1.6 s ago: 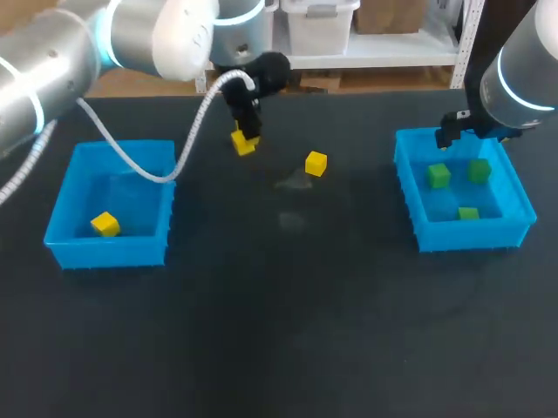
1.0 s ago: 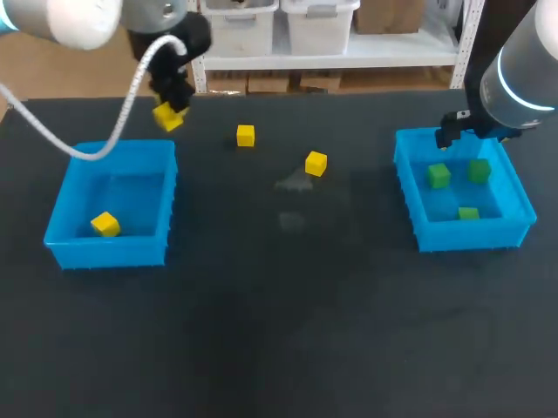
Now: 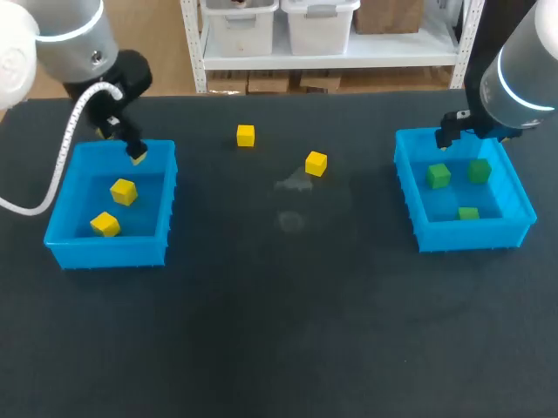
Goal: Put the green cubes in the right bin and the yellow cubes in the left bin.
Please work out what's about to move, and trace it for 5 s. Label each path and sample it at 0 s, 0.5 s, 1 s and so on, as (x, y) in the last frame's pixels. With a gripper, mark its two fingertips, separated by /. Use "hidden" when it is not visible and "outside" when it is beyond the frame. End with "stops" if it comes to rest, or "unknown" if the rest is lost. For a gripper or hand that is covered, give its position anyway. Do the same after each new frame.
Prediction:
yellow cube: (316, 164) (316, 164) (316, 164) (316, 164) (316, 164) (316, 164) (315, 164) (312, 156) (284, 129) (227, 113) (170, 135)
left gripper: (138, 163)/(101, 137) (194, 159)/(164, 132) (249, 155)/(228, 126) (305, 151)/(291, 121) (318, 160)/(297, 130) (329, 169)/(300, 138) (327, 172)/(294, 147) (320, 162)/(296, 148) (293, 134)/(273, 121) (236, 117)/(216, 105) (180, 140)/(157, 127)

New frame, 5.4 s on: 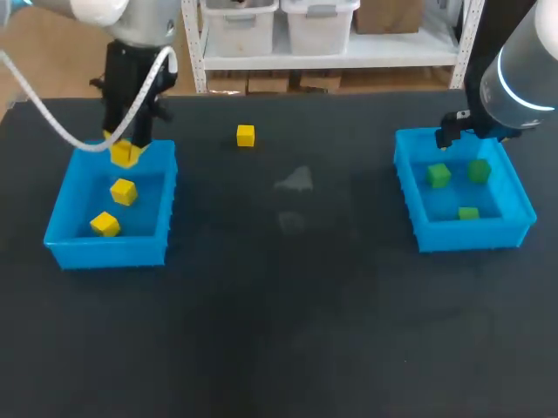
yellow cube: (125, 153) (143, 206) stops
yellow cube: (246, 136) (246, 136) (246, 136) (246, 136) (246, 136) (246, 136) (246, 136) (246, 136) (227, 132) (203, 127) (179, 123)
left gripper: (136, 158)/(111, 145) (149, 165)/(108, 139) (199, 138)/(161, 105) (229, 138)/(210, 105) (242, 144)/(229, 113) (242, 148)/(232, 117) (244, 153)/(234, 124) (248, 156)/(240, 133) (231, 146)/(220, 129) (207, 134)/(193, 121) (183, 122)/(167, 113)

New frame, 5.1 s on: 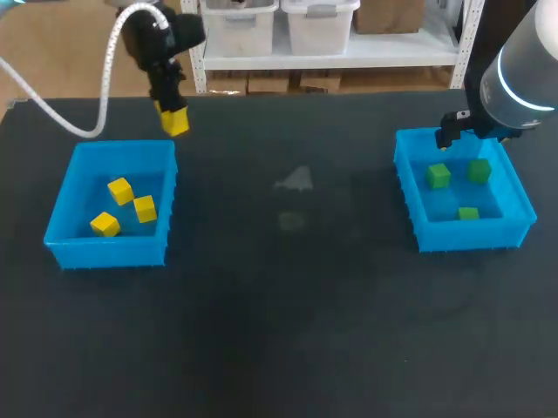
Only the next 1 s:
yellow cube: (174, 122) (135, 166) (104, 202)
left gripper: (179, 119)/(161, 111) (140, 155)/(117, 147) (110, 183)/(82, 175)

